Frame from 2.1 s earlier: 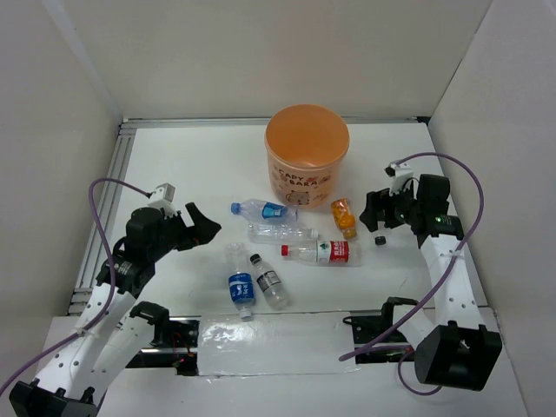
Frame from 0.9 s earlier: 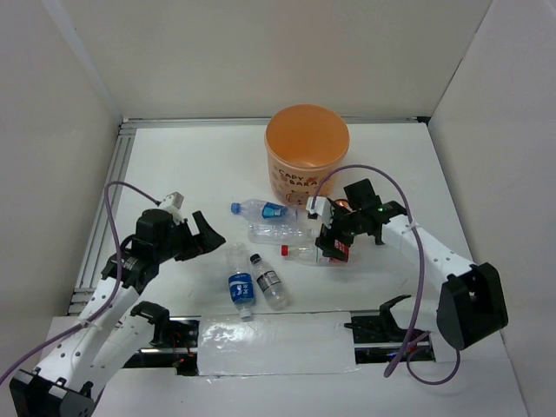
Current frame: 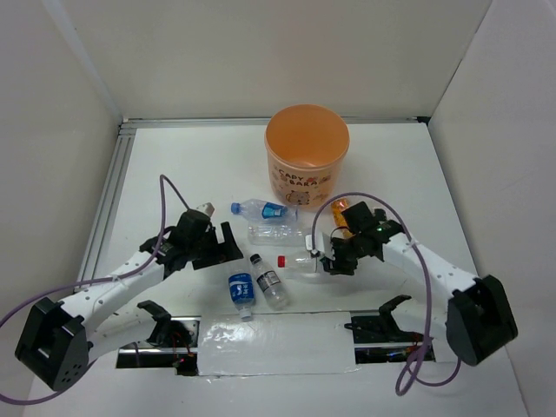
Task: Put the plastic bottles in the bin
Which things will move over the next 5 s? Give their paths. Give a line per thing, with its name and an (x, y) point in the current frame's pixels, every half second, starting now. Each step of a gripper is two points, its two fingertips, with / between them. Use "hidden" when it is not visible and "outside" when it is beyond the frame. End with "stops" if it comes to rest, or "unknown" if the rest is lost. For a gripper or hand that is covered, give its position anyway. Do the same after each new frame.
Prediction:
clear bottle with red cap and red label: (317, 262) (303, 187) (301, 159) (303, 159) (306, 165) stops
bottle with dark blue label and white cap: (240, 281) (240, 281) (240, 281) (257, 237) (282, 177) (307, 136) (316, 154) (321, 156) hidden hidden hidden
small bottle with black cap and black label: (377, 224) (377, 224) (377, 224) (377, 224) (377, 224) (377, 224) (378, 224) (372, 205) (334, 122) (318, 143) (310, 155)
clear bottle with black cap and dark Pepsi label: (270, 282) (270, 282) (272, 282) (273, 282) (274, 282) (274, 282) (274, 282) (279, 279) (304, 266) (314, 263) (314, 262)
robot's left gripper: (217, 261)/(242, 255) (221, 262)/(246, 256) (225, 266)/(250, 261) (239, 266)/(252, 264) (285, 144)/(301, 146) (295, 100)/(313, 99) (273, 127)/(305, 130) (231, 265)/(260, 268) (250, 275)/(277, 276) (261, 262)/(288, 261) (246, 247)/(271, 248)
robot's right gripper: (330, 273)/(328, 258) (307, 199)/(310, 179) (299, 143)/(314, 116) (344, 120)/(358, 105) (370, 178)/(388, 170) (369, 206)/(389, 200) (365, 218)/(387, 215) (373, 216)/(386, 214) (334, 118)/(345, 102) (304, 132)/(321, 113) (366, 160)/(386, 148)

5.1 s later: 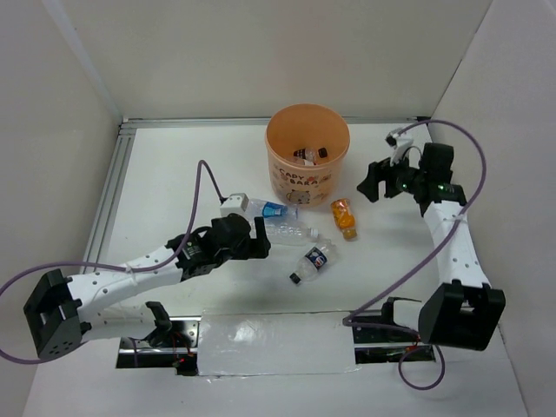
small orange bottle: (344, 218) (345, 218) (359, 204) (359, 160) (312, 129) (312, 149) stops
bottle with blue cap and light blue label: (265, 211) (265, 211) (265, 211) (265, 211) (265, 211) (271, 211) (259, 205) (274, 150) (301, 135) (313, 151) (313, 151)
robot's left gripper: (241, 244)/(269, 244) (237, 248)/(264, 248) (233, 249)/(261, 247) (225, 230)/(246, 212) (231, 213)/(249, 193) (245, 220)/(264, 203) (238, 225)/(248, 216) (240, 159)/(250, 151) (284, 119)/(307, 107) (268, 126)/(297, 118) (227, 219)/(256, 215)
robot's right gripper: (358, 187)/(379, 176) (333, 215)/(352, 207) (341, 218)/(357, 212) (360, 152)/(379, 133) (296, 119)/(313, 97) (337, 139)/(358, 116) (342, 203)/(357, 179) (346, 230)/(353, 215) (345, 242)/(357, 214) (344, 246)/(353, 217) (322, 273)/(314, 244)

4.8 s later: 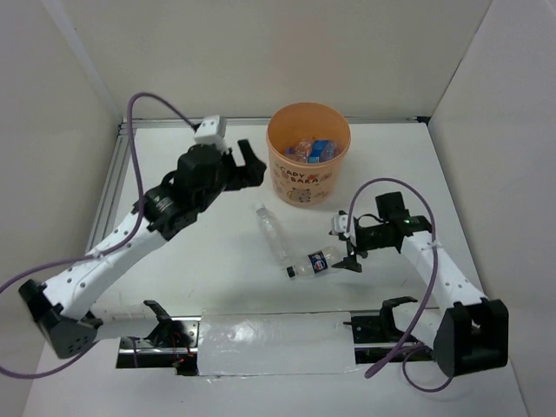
clear bottle with black cap and dark Pepsi label: (315, 263) (316, 268) (325, 242) (324, 156) (297, 144) (291, 143) stops
clear unlabelled bottle with white cap: (274, 235) (286, 235) (294, 223) (294, 222) (297, 219) (297, 217) (296, 219) (296, 218) (291, 219) (282, 223) (289, 228)
robot's left gripper: (235, 168)/(265, 165) (238, 229)/(267, 225) (267, 226)/(294, 220) (263, 236)/(289, 230) (249, 244)/(275, 236) (234, 249)/(260, 240) (228, 256)/(254, 247) (225, 258)/(251, 249) (224, 258)/(250, 248) (224, 255)/(251, 248) (251, 223)/(273, 241)
robot's right gripper: (331, 265)/(329, 235) (328, 278)/(320, 257) (335, 255)/(332, 232) (330, 177)/(338, 152) (314, 143)/(327, 112) (325, 221)/(329, 194) (324, 241)/(327, 214) (317, 239)/(319, 213) (312, 232)/(313, 206) (305, 236)/(302, 217) (312, 255)/(306, 235)

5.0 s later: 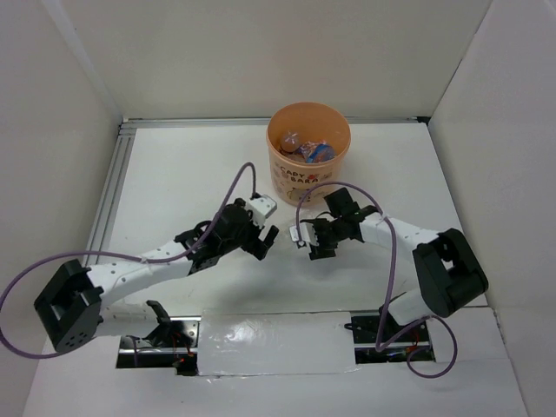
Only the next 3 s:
clear unlabelled bottle with white cap: (289, 228) (299, 243) (304, 246) (325, 176) (324, 121) (310, 119) (318, 129)
robot's left gripper: (251, 223)/(273, 241) (279, 239)/(293, 263) (292, 253)/(298, 263) (313, 192)/(323, 206) (310, 128)/(324, 136) (293, 126)/(321, 138) (245, 162)/(273, 176)
robot's right gripper: (312, 255)/(306, 235) (337, 230)/(342, 205) (351, 225)/(361, 203) (356, 225)/(366, 204) (356, 230)/(368, 208) (355, 238)/(372, 212) (362, 227)/(386, 210)

